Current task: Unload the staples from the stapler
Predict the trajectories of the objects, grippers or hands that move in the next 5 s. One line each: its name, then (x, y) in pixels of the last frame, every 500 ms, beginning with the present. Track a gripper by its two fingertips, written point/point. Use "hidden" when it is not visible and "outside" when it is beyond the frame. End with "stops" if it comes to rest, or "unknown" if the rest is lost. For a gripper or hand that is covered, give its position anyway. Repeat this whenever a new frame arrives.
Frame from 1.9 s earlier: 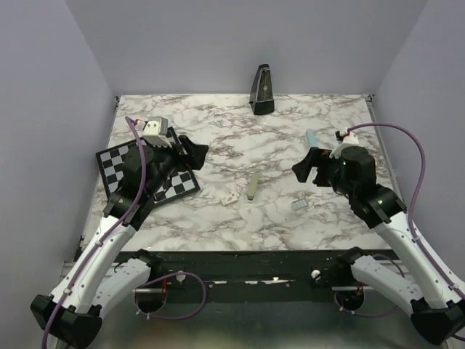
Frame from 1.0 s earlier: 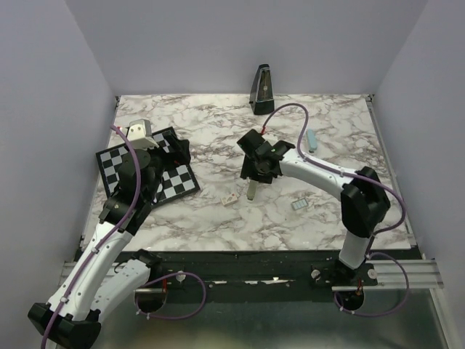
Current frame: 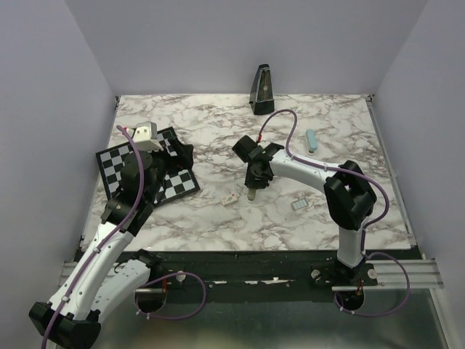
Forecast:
pale green stapler: (253, 187) (261, 179) (261, 173) (259, 169) (259, 171) (256, 174) (254, 172) (252, 168) (254, 163) (257, 161) (260, 162)
robot's left gripper: (167, 148)/(191, 145) (183, 152)/(201, 151) (230, 167)/(240, 167) (245, 170)/(253, 172) (248, 173)/(253, 175) (253, 177)/(253, 177) (250, 175)/(250, 175) (248, 173)/(248, 173) (241, 168)/(241, 168) stops
robot's right gripper: (251, 187)/(255, 188) (264, 175)/(264, 175) (264, 175)/(264, 175) (263, 171)/(263, 171) (262, 173)/(262, 173) (258, 176)/(260, 176) (251, 183)/(258, 183) (251, 183)/(253, 183) (268, 166)/(271, 166) (273, 160)/(277, 159) (276, 160)/(280, 159)

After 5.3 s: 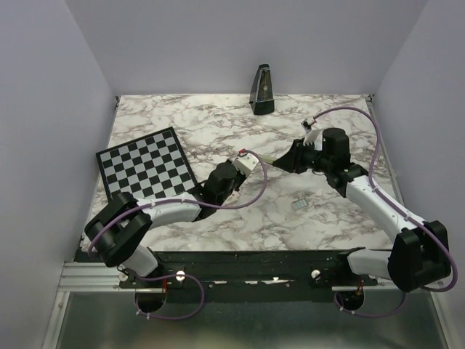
pale green stapler: (261, 163) (262, 166) (264, 166) (267, 156) (275, 150) (279, 156) (278, 156) (277, 143) (267, 146) (262, 149) (261, 150)
robot's left gripper: (240, 167)/(240, 167) (240, 168)/(240, 168) (240, 169)/(240, 169) (247, 159)/(247, 159) (262, 167)/(262, 167) (271, 173)/(271, 173) (268, 174)/(268, 174) (254, 174)/(273, 173) (209, 171)/(231, 170) (189, 177)/(213, 178) (186, 175)/(210, 176)
robot's right gripper: (277, 162)/(280, 161) (278, 166)/(281, 166) (284, 169)/(284, 169) (293, 153)/(302, 153) (290, 154)/(302, 155) (272, 163)/(283, 164) (268, 163)/(272, 163) (269, 152)/(273, 153) (261, 149)/(266, 149) (259, 154)/(263, 154) (259, 156)/(267, 156)

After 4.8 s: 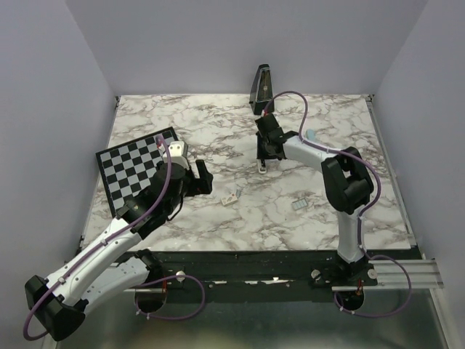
light blue stapler: (312, 140) hidden (312, 140) (312, 141) (312, 141) (298, 147) (275, 155) (260, 161) (257, 162) (255, 163) (255, 166)
robot's left gripper: (186, 175)/(211, 175) (185, 174)/(210, 175) (182, 176)/(207, 177) (182, 175)/(207, 177) (182, 174)/(207, 176) (190, 174)/(212, 175) (224, 164)/(239, 164) (237, 162)/(249, 161) (244, 165)/(252, 164) (245, 168)/(252, 167) (248, 175)/(253, 174)
robot's right gripper: (259, 156)/(263, 156) (266, 146)/(277, 146) (308, 141)/(321, 142) (307, 140)/(320, 140) (312, 145)/(315, 145) (313, 138)/(317, 138) (269, 166)/(273, 166) (261, 167)/(264, 167) (257, 168)/(261, 168) (256, 169)/(259, 169) (255, 173)/(258, 173)

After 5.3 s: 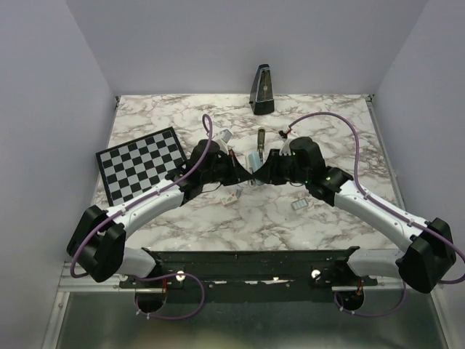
light blue stapler: (255, 169) (255, 168) (255, 164) (255, 160) (256, 159) (252, 158) (249, 158) (253, 163) (258, 169) (261, 175) (261, 177)
robot's left gripper: (252, 176)/(252, 176) (253, 177)/(253, 177) (253, 174)/(253, 174) (242, 172)/(242, 172) (243, 169)/(243, 169) (241, 174)/(241, 174) (234, 173)/(234, 173) (231, 178)/(231, 178) (235, 177)/(235, 177) stops
robot's right gripper: (255, 175)/(259, 175) (251, 176)/(258, 175) (254, 179)/(259, 178) (259, 168)/(266, 167) (266, 152)/(272, 150) (265, 155)/(271, 151) (259, 154)/(263, 149) (261, 144)/(269, 136) (247, 150)/(258, 140) (247, 167)/(255, 159) (248, 168)/(249, 168)

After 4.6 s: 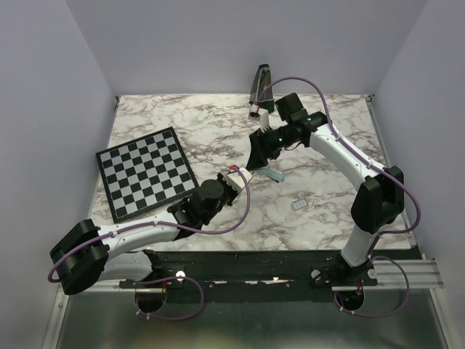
light blue stapler: (262, 176) (261, 177) (258, 172) (243, 156) (234, 151) (235, 151) (238, 153) (239, 149) (238, 147) (238, 143) (242, 140)
robot's left gripper: (238, 178)/(238, 178) (237, 179)/(237, 179) (236, 180)/(236, 180) (227, 171)/(227, 171) (222, 169)/(222, 169) (219, 158)/(219, 158) (229, 168)/(229, 168) (231, 163)/(231, 163) (230, 162)/(230, 162) (230, 159)/(230, 159) (223, 168)/(235, 161)
robot's right gripper: (247, 168)/(254, 162) (247, 169)/(249, 168) (246, 167)/(255, 162) (271, 137)/(288, 133) (257, 164)/(272, 163) (249, 174)/(263, 173) (249, 201)/(260, 197) (236, 168)/(250, 169) (230, 151)/(241, 154) (232, 150)/(235, 151) (236, 146)/(240, 147)

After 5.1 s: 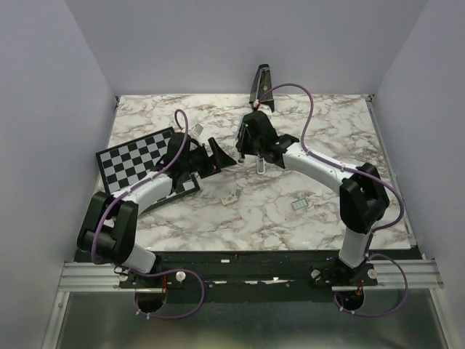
light blue stapler: (243, 140) (244, 144) (244, 147) stops
robot's left gripper: (221, 168)/(235, 161) (201, 166)/(220, 162) (180, 166)/(203, 163) (164, 163)/(189, 159) (162, 171)/(186, 165) (150, 181)/(173, 171) (142, 183)/(164, 171) stops
robot's right gripper: (238, 146)/(242, 146) (240, 151)/(244, 151) (242, 156)/(246, 156) (241, 156)/(251, 156) (243, 171)/(252, 169) (222, 235)/(232, 232) (218, 252)/(229, 251) (219, 255)/(231, 254) (219, 257)/(230, 256) (218, 259)/(230, 258) (223, 259)/(230, 259)

